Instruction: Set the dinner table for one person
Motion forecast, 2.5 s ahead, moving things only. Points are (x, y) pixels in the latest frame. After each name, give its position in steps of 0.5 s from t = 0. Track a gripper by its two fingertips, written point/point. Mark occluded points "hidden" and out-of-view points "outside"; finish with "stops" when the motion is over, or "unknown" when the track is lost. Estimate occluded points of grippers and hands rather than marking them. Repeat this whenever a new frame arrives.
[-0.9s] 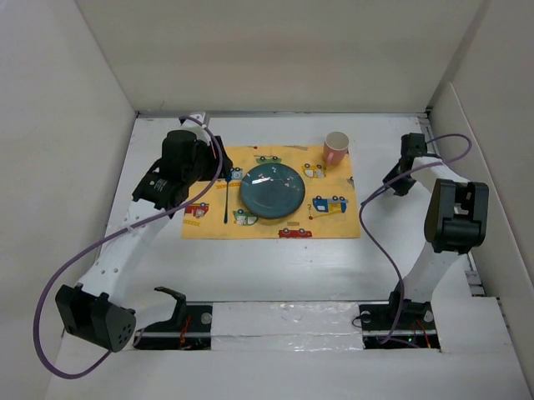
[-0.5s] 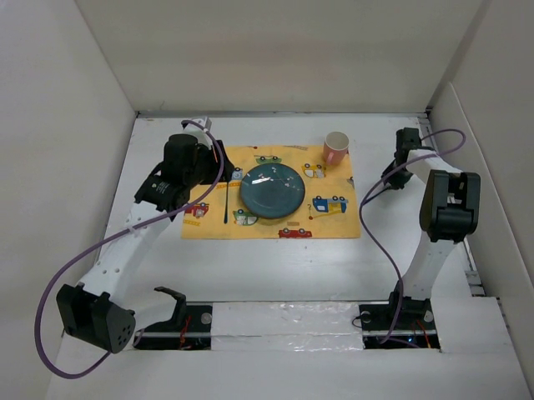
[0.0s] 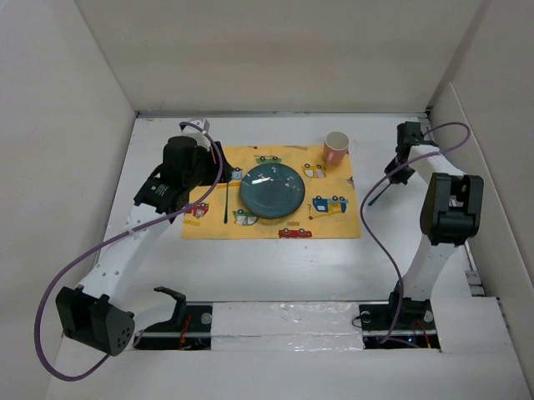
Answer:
blue spoon: (390, 184) (326, 153) (318, 182) (317, 193) stops
robot's left gripper: (215, 168)/(230, 167) (219, 164)/(237, 162) (221, 163)/(239, 162) (221, 166)/(239, 164) (221, 166)/(239, 164) (219, 151)/(238, 148)
robot's right gripper: (394, 182)/(394, 182) (328, 146)/(328, 146) (317, 179)/(317, 179) (318, 189)/(318, 189) (318, 189)/(321, 190) (312, 165)/(329, 167)

